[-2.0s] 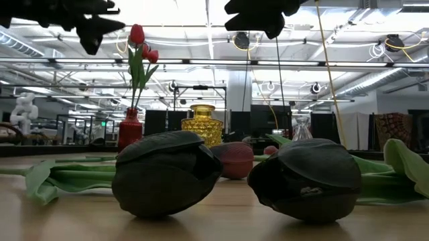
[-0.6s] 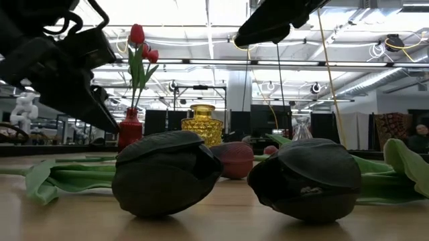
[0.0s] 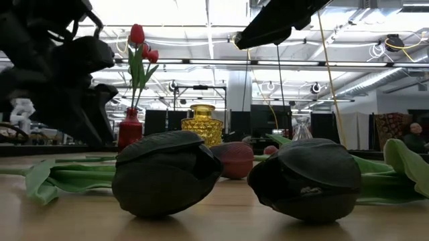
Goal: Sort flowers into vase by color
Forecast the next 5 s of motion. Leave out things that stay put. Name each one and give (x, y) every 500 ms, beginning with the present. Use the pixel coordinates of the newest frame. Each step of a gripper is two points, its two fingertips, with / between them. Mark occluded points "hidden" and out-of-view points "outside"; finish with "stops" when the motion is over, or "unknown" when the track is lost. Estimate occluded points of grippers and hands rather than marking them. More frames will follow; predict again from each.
black tulip: (160, 154) (160, 154) (160, 154) (160, 154) (160, 154) (160, 154) (160, 154) (160, 154) (160, 154) (169, 56) (104, 15)
tulip with long green stem: (129, 157) (129, 157) (128, 157) (122, 158) (117, 158) stops
robot's left gripper: (112, 141)/(99, 146) (119, 143)/(107, 149) (115, 157)/(102, 164) (106, 163)/(104, 164) (113, 155)/(113, 155) (120, 147)/(119, 147) (126, 154)/(122, 155) (134, 160)/(129, 164) (130, 165)/(129, 166) (123, 75)/(123, 75) outside

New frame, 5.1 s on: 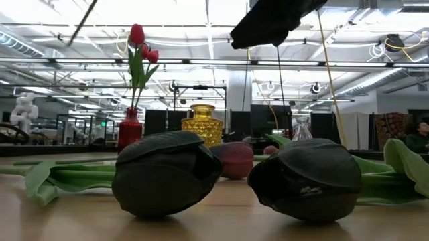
black tulip: (91, 7) (119, 6) (146, 6) (166, 5) (175, 5) (184, 5) (196, 7) (209, 8) (220, 11) (223, 13) (223, 13)
robot's right gripper: (233, 37)/(233, 46) outside/(198, 0) outside/(182, 5) outside/(182, 4) outside outside outside (196, 13)/(196, 13) (208, 18)/(208, 19) (214, 32)/(214, 32) (215, 34)/(215, 34)

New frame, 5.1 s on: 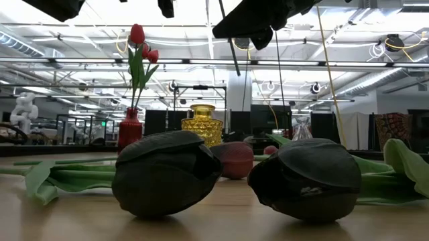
black tulip: (223, 13) (222, 10) (217, 8) (215, 8) (215, 8) (213, 10) (203, 12) (198, 16) (192, 26) (192, 32) (192, 37)
robot's left gripper: outside outside outside outside outside outside outside (199, 11)/(200, 10) (195, 24)/(195, 24) (195, 27)/(196, 26) (196, 32)/(196, 32)
robot's right gripper: (215, 34)/(215, 34) (217, 32)/(217, 42) (263, 18)/(257, 37) (288, 6)/(279, 25) outside outside outside outside/(242, 9) outside/(244, 13) outside/(244, 13) (252, 2)/(247, 17)

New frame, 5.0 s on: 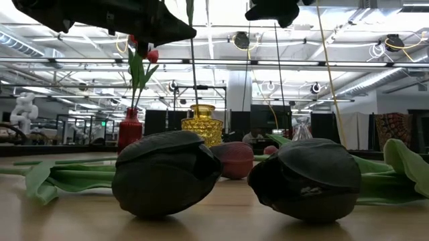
black tulip: (192, 37) (186, 47) (181, 54) (178, 56) stops
black tulip: (124, 175) (124, 175) (124, 175) (124, 175) (124, 175) (124, 175) (127, 175) (142, 162) (128, 92) (72, 5) (141, 5)
robot's left gripper: (195, 33)/(196, 32) (195, 39)/(195, 38) (187, 68)/(190, 63) (169, 81)/(165, 71) (104, 19)/outside (37, 69)/outside (43, 171)/(9, 178) (31, 187)/(23, 189) (54, 72)/(51, 72) outside outside
robot's right gripper: (252, 2)/(247, 18) (263, 20)/(256, 33) (275, 30)/(267, 44) (283, 19)/(272, 39) (283, 19)/(272, 39) (282, 18)/(271, 37) (281, 18)/(270, 37) (281, 18)/(270, 37) (279, 14)/(267, 34) outside outside

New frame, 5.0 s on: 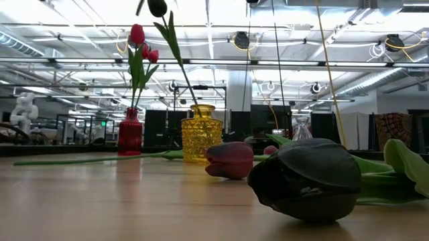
black tulip: (141, 5) (172, 5) (179, 5) (182, 5) (185, 5) (187, 5) (186, 5) (187, 5) (187, 5) (187, 5) (201, 9)
robot's left gripper: outside outside outside outside outside outside outside outside outside outside (198, 9)/outside

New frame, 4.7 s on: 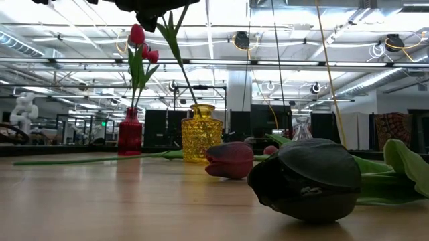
black tulip: (187, 5) (210, 11) (221, 18) (218, 28) (212, 41) (207, 67) (208, 75) stops
robot's left gripper: outside (183, 21)/(179, 9) (143, 52)/(132, 42) (144, 49)/(133, 39) (145, 48)/(134, 38) (145, 48)/(134, 38) (144, 50)/(133, 39) (144, 49)/(132, 39) (146, 44)/(136, 32) (151, 37)/(141, 25) (151, 37)/(141, 26)
robot's right gripper: outside outside (222, 11)/(222, 11) (220, 22)/(220, 22) (211, 42)/(211, 42) (205, 57)/(207, 61) (209, 55)/(218, 69) (247, 28)/(251, 50) outside/(326, 14) outside/(399, 130) outside/(416, 176)

